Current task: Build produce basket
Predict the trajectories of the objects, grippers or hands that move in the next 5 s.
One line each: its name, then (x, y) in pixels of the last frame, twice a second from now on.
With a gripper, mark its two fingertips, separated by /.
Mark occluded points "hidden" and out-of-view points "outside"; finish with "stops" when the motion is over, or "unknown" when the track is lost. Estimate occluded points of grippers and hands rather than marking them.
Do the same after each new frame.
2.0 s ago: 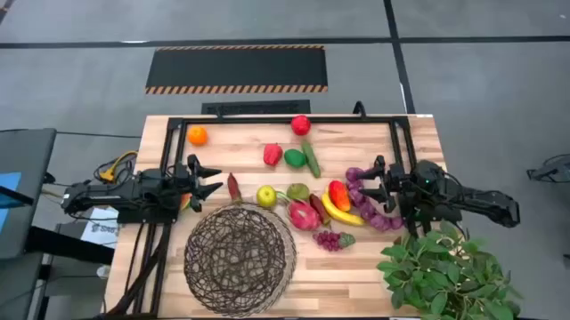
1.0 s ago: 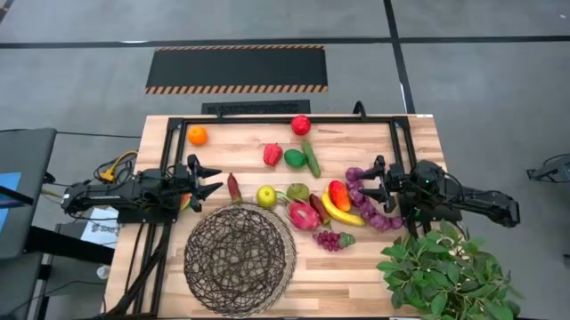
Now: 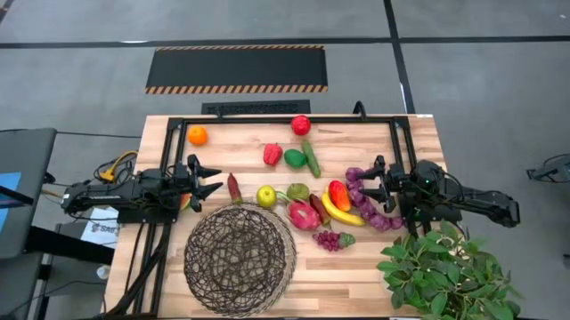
watermelon slice: (184, 196) (184, 196) (184, 196) (184, 196) (184, 196) (184, 196) (185, 196) (195, 191) (219, 185) (243, 186) (244, 214)
robot's left gripper: (222, 173)/(224, 184) (222, 170)/(223, 180) (221, 165)/(222, 180) (217, 161)/(228, 170) (195, 181)/(209, 188) (187, 181)/(201, 188) (189, 189)/(202, 197) (196, 187)/(203, 190) (223, 170)/(229, 175) (242, 194)/(245, 201) (238, 245)/(240, 254)
robot's right gripper: (358, 191)/(355, 178) (357, 192)/(356, 176) (359, 189)/(356, 176) (360, 185)/(356, 176) (360, 185)/(356, 176) (359, 180)/(356, 172) stops

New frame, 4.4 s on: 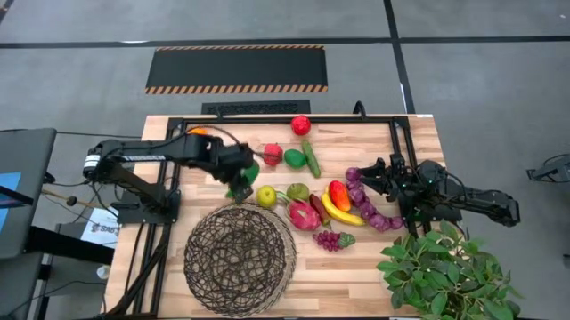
watermelon slice: (242, 180) (244, 209) (245, 237) (246, 262) (242, 273) (242, 275) (246, 273) stops
robot's left gripper: (243, 181)/(247, 187) (239, 239)/(241, 248) (241, 257)/(242, 267) (245, 263)/(248, 272) (249, 271)/(251, 280) (247, 272)/(250, 286) (256, 271)/(260, 289) (241, 167)/(253, 185) (197, 97)/(216, 106) (192, 112)/(209, 116) (191, 124)/(208, 126)

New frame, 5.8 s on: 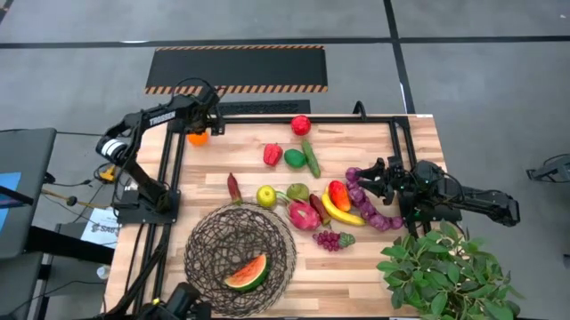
orange: (197, 135) (197, 135) (198, 135) (199, 136) (199, 135) (199, 134) (199, 135) (219, 142) (235, 149) stops
robot's left gripper: (196, 133)/(212, 134) (192, 131)/(209, 131) (191, 133)/(207, 131) (194, 137)/(210, 134) (213, 139)/(226, 139) (195, 120)/(209, 119) (194, 129)/(208, 128) (215, 139)/(227, 138) (230, 133)/(242, 138) (229, 134)/(246, 141) (228, 139)/(245, 145)
robot's right gripper: (357, 183)/(355, 174) (357, 183)/(355, 174) (357, 183)/(355, 174) (357, 183)/(355, 174) (361, 176)/(359, 167) (343, 174)/(345, 165) (341, 178)/(341, 167) stops

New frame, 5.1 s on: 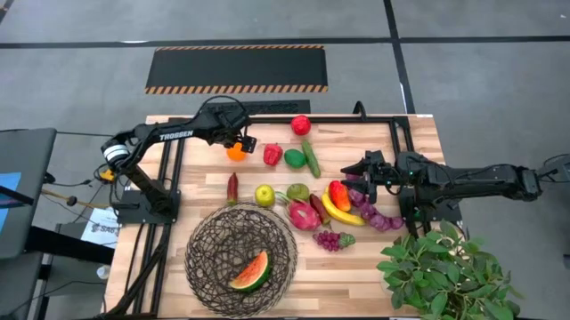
orange: (237, 151) (237, 151) (238, 154) (241, 156) (258, 156) (260, 206) (255, 235) (253, 239) (253, 242) stops
robot's left gripper: (228, 139)/(246, 145) (227, 142)/(244, 147) (232, 147)/(249, 153) (237, 150)/(251, 154) (256, 149)/(268, 156) (264, 197)/(275, 211) (250, 232)/(263, 244) (250, 233)/(262, 246) (254, 229)/(269, 246) (265, 209)/(278, 229) (256, 174)/(272, 189)

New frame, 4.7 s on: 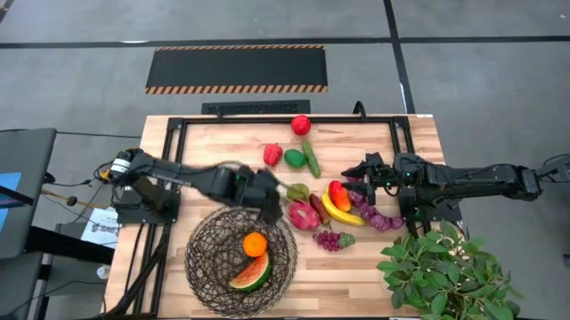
yellow-green apple: hidden (265, 196) (265, 196) (265, 196) (265, 195) (270, 190) (277, 181) hidden hidden (258, 224) (248, 232)
robot's left gripper: (264, 184)/(279, 203) (256, 178)/(272, 192) (258, 185)/(274, 199) (258, 194)/(274, 207) (261, 192)/(273, 201) (266, 188)/(277, 198) (271, 172)/(281, 185) (272, 174)/(282, 189) (260, 206)/(270, 223) (249, 217)/(259, 235) (238, 228)/(248, 246)

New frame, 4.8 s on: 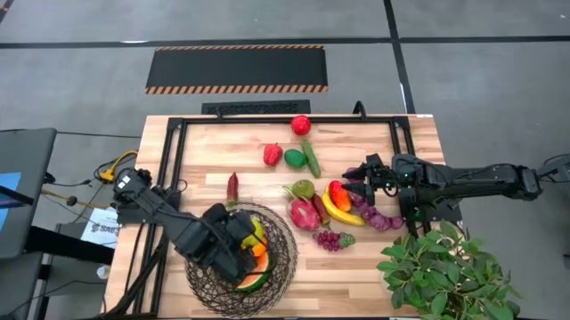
yellow-green apple: (250, 231) (244, 234) (237, 222) (232, 214) (235, 223) (236, 231) (236, 239) (232, 244) (226, 255) (219, 258) (221, 258)
robot's left gripper: (240, 225)/(251, 243) (233, 228)/(244, 245) (228, 215)/(239, 232) (222, 211)/(233, 226) (226, 219)/(236, 234) (228, 228)/(237, 243) (229, 230)/(237, 246) (225, 228)/(234, 247) (231, 223)/(241, 244) (258, 162)/(273, 178) (264, 140)/(281, 146)

